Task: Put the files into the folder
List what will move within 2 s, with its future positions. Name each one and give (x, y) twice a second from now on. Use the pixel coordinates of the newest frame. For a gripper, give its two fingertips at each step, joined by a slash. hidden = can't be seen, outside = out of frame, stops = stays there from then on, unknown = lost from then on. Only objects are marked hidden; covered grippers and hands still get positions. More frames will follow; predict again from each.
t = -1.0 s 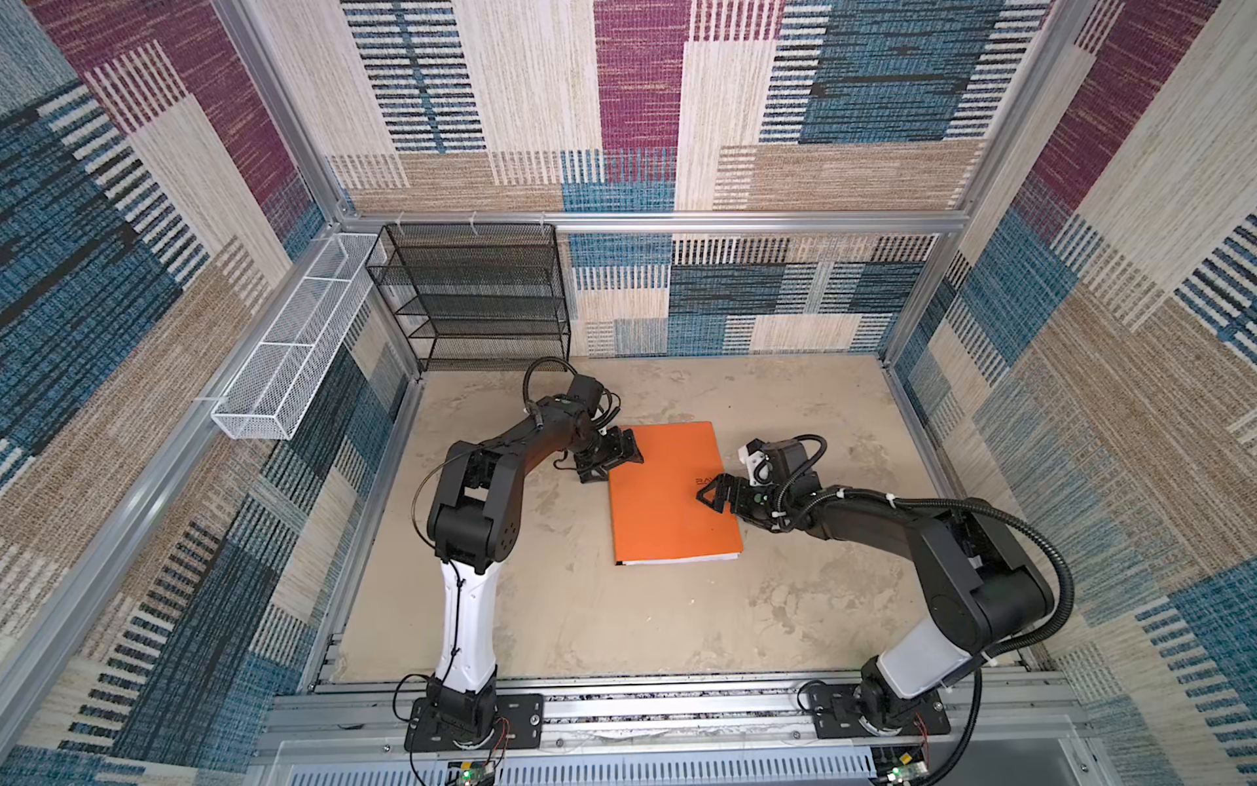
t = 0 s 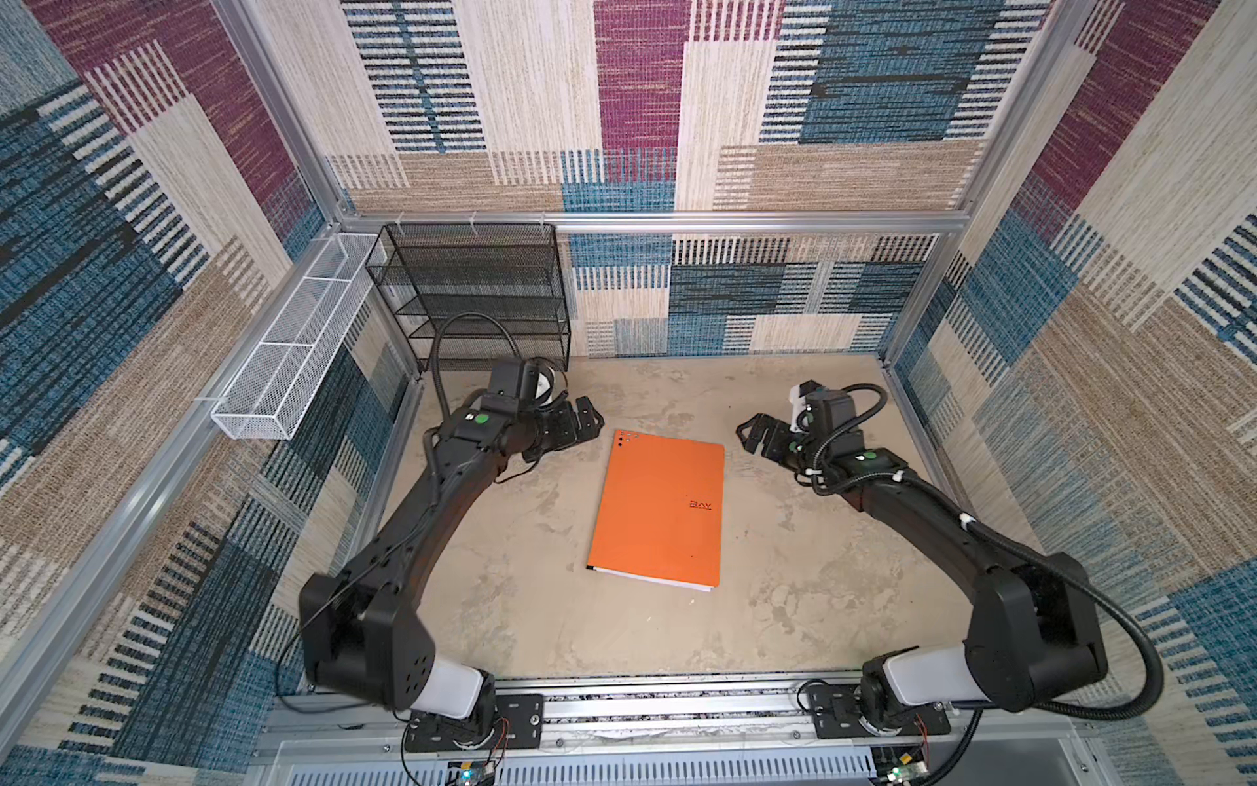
left gripper: (601, 419)/(585, 432) (526, 495)/(507, 503) (522, 495)/(501, 499) (521, 483)/(501, 488) (521, 477)/(501, 483)
right gripper: (736, 430)/(750, 450) (819, 450)/(809, 479) (831, 466)/(817, 501) (820, 457)/(810, 495) (809, 454)/(804, 494)

